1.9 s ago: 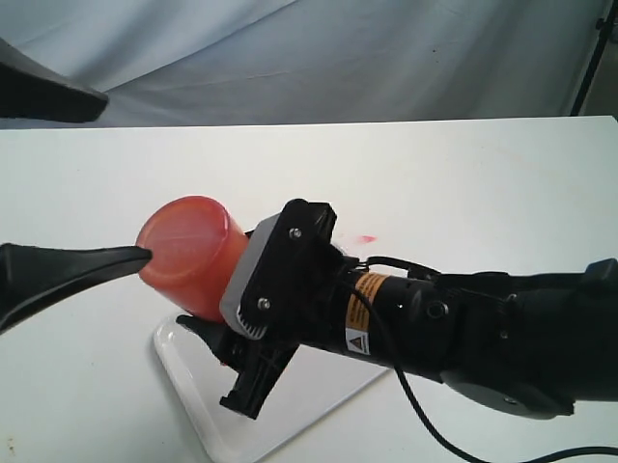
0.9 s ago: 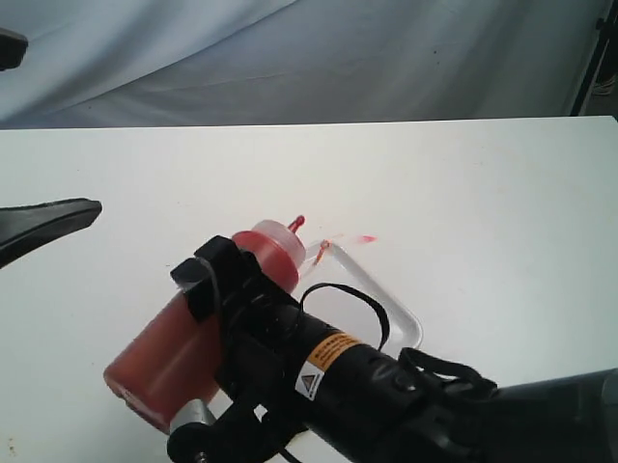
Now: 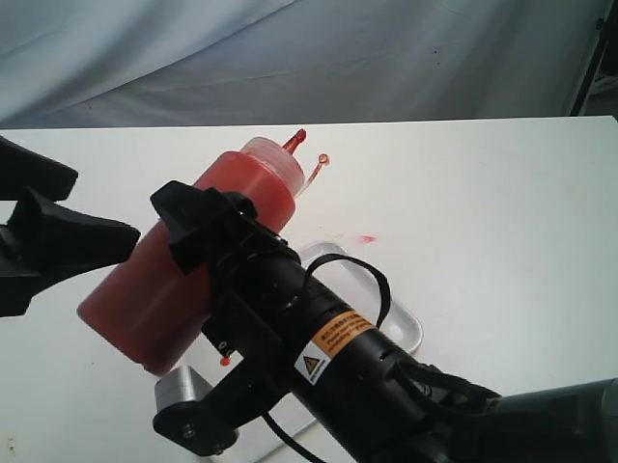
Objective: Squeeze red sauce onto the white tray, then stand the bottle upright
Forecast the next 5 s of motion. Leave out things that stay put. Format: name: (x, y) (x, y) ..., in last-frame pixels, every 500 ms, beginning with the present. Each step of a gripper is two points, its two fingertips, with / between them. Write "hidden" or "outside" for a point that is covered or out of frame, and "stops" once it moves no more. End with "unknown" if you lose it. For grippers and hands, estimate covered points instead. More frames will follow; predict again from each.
red sauce squeeze bottle: (195, 256) (198, 248) (192, 250) (194, 249) (209, 249) (264, 233) (268, 235) (213, 264) (190, 274) (194, 275) (209, 274)
robot's left gripper: (74, 186)/(129, 245) (91, 213)/(126, 260) (82, 209)/(146, 293) (139, 252)/(194, 327) (167, 280)/(207, 328) (239, 245)/(277, 280) (253, 248)/(285, 287) (189, 298)/(221, 344) (171, 328)/(200, 376) (174, 327)/(207, 376) (195, 341)/(231, 380)
robot's right gripper: (200, 239)/(164, 186) (204, 231)/(169, 177) (191, 231)/(152, 179) (181, 230)/(139, 180) (188, 238)/(146, 189) (253, 213)/(231, 155) (271, 221)/(251, 163) (207, 242)/(169, 193) (185, 246)/(140, 202) (183, 243)/(140, 200) (194, 267)/(149, 225)

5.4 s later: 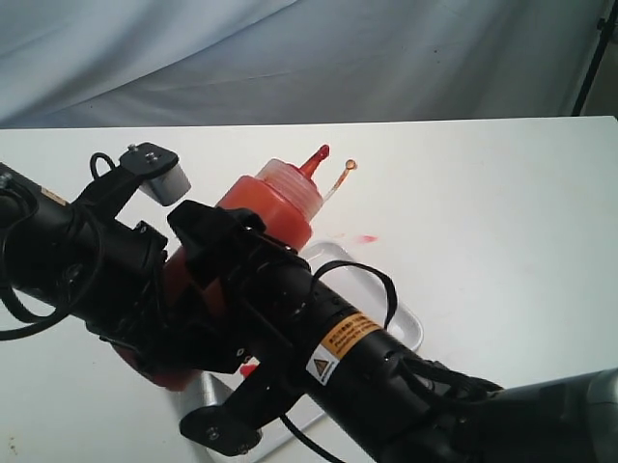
red sauce squeeze bottle: (221, 274) (226, 239) (235, 247) (234, 230) (203, 211) (181, 193) (146, 150) (173, 125) (200, 101) (269, 141) (303, 148)
robot's left gripper: (209, 319)/(244, 359) (216, 289)/(254, 326) (215, 289)/(253, 327) (217, 278)/(256, 314) (179, 256)/(221, 299) (151, 234)/(195, 279) (123, 188)/(174, 226) (139, 166)/(193, 198) (186, 131)/(237, 169) (277, 191)/(307, 247) (301, 171)/(331, 221)
robot's right gripper: (207, 255)/(167, 209) (227, 220)/(197, 148) (241, 237)/(221, 161) (241, 220)/(220, 138) (215, 203)/(188, 123) (207, 200)/(179, 122) (230, 164)/(227, 80) (374, 108)/(481, 82) (482, 155)/(566, 174) (441, 151)/(522, 160) (357, 172)/(427, 167)

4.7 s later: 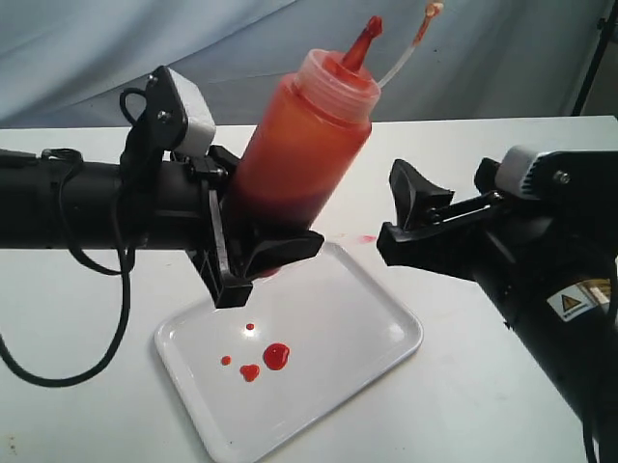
red sauce squeeze bottle: (295, 160) (308, 140) (314, 135) (317, 133) (322, 133) (332, 142) (331, 155) (339, 160) (418, 154) (444, 190) (461, 214)
robot's left gripper: (291, 189)/(321, 241) (305, 172)/(334, 223) (316, 167)/(343, 219) (318, 169)/(345, 221) (324, 170)/(349, 224) (338, 181)/(358, 240) (335, 197)/(352, 257) (328, 185)/(354, 279) (282, 175)/(325, 251) (268, 171)/(314, 245) (257, 167)/(306, 237)
robot's right gripper: (397, 168)/(476, 166) (349, 157)/(415, 157) (344, 156)/(408, 157) (319, 171)/(421, 162) (306, 178)/(411, 159) (289, 142)/(396, 125) (247, 146)/(323, 128) (263, 154)/(337, 133) (362, 137)/(436, 117) (415, 172)/(475, 164) (439, 192)/(498, 189)

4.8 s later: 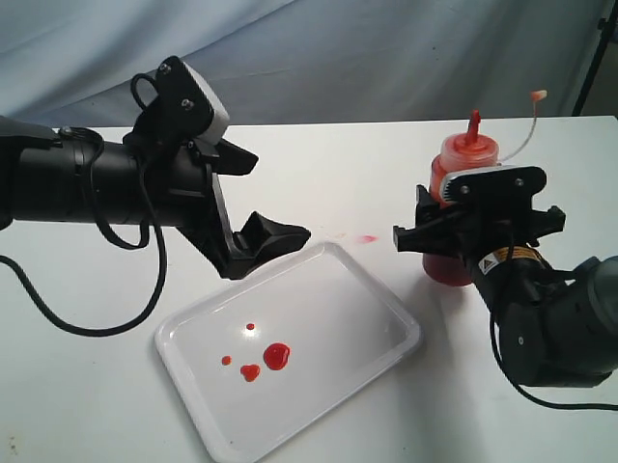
red sauce squeeze bottle: (460, 212) (464, 217) (468, 223) (478, 228) (471, 230) (465, 232) stops
robot's left gripper: (259, 167)/(307, 238) (257, 167)/(307, 237) (256, 167)/(306, 236) (256, 167)/(306, 235) (251, 166)/(303, 232) (246, 164)/(299, 229) (245, 163)/(299, 228) (238, 152)/(282, 199) (217, 49)/(217, 49) (188, 2)/(188, 2) outside
robot's right gripper: (421, 192)/(479, 183) (438, 205)/(496, 202) (436, 209)/(494, 204) (433, 212)/(514, 209) (422, 220)/(510, 218) (417, 228)/(507, 225) (457, 270)/(554, 272) (490, 266)/(591, 272) (578, 194)/outside (581, 192)/outside (584, 189)/outside

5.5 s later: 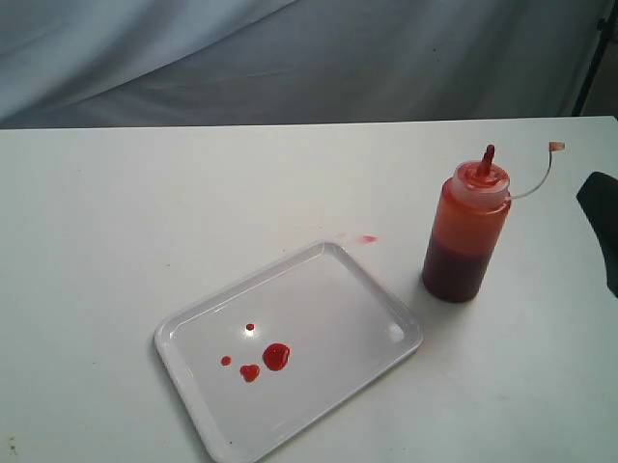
robot's right gripper: (586, 188)/outside (586, 188)/outside (586, 188)/outside (586, 188)/outside (586, 187)/outside (586, 187)/outside outside outside outside outside outside

